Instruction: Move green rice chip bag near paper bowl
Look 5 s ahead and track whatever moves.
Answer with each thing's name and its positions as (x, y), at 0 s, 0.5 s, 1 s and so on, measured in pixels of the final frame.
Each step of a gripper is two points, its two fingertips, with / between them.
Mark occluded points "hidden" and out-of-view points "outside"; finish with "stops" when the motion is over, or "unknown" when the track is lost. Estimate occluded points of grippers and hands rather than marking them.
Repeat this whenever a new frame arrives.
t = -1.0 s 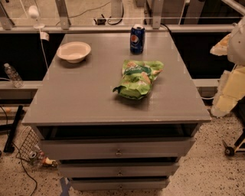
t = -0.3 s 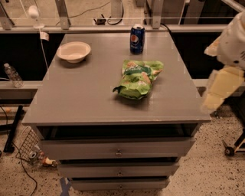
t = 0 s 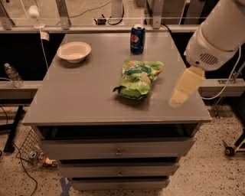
green rice chip bag: (139, 78) (139, 78) (139, 78) (139, 78) (139, 77) (138, 72) (137, 61) (133, 61) (122, 61) (115, 62) (110, 61)
robot gripper: (173, 105)/(185, 55) (144, 103)/(162, 60) (126, 103)/(144, 64) (128, 100)/(141, 72) (129, 96)/(137, 80) (131, 90)/(135, 81) (133, 78)/(136, 71) (129, 77)/(132, 70) (120, 76)/(123, 69) (114, 74)/(116, 67) (109, 72)/(112, 65)

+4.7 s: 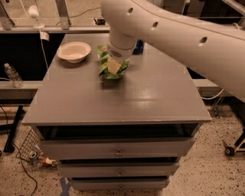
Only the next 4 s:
green rice chip bag: (114, 62) (109, 60) (104, 59) (100, 58) stops
white paper bowl: (74, 52) (74, 52) (71, 52) (67, 52) stops
robot gripper: (113, 73)/(115, 67) (108, 71)/(110, 64) (104, 69)/(106, 63) (100, 69)/(103, 62) (100, 69)/(102, 63) (100, 70)/(102, 63) (97, 74)/(103, 56) (96, 80)/(107, 48) (101, 80)/(113, 47)

